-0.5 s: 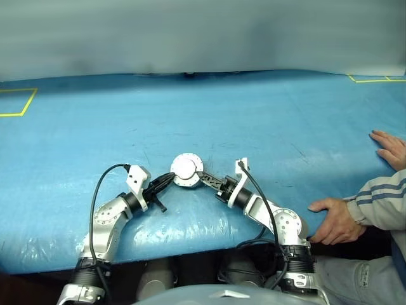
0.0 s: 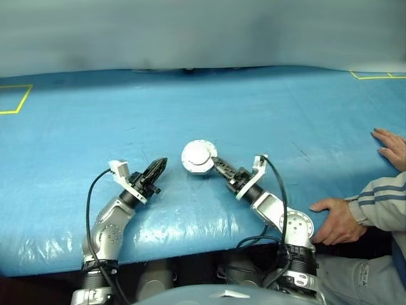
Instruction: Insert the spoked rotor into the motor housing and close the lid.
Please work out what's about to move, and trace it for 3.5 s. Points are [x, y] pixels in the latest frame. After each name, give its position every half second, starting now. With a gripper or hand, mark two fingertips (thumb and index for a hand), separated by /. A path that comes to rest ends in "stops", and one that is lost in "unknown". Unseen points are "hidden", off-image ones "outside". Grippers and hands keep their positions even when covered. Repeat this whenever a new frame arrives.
round silver motor housing: [199, 157] [187, 157] [176, 158] [170, 149] [163, 137] [157, 128] [154, 130] [151, 132]
left gripper: [167, 158]/[166, 164] [173, 152]/[170, 162] [179, 147]/[175, 159] [174, 138]/[171, 150] [166, 127]/[164, 138] [158, 117]/[159, 127] [151, 120]/[162, 129] [144, 124]/[165, 132]
right gripper: [212, 157]/[213, 164] [201, 157]/[203, 165] [190, 158]/[193, 166] [196, 153]/[198, 161] [203, 146]/[205, 154] [209, 141]/[211, 149] [221, 140]/[216, 146] [232, 139]/[220, 142]
hand on the left: [310, 208]/[311, 241] [308, 207]/[310, 240] [307, 207]/[308, 239] [311, 208]/[309, 239] [314, 210]/[309, 239] [329, 223]/[320, 244] [354, 244]/[348, 260] [379, 264]/[376, 276]

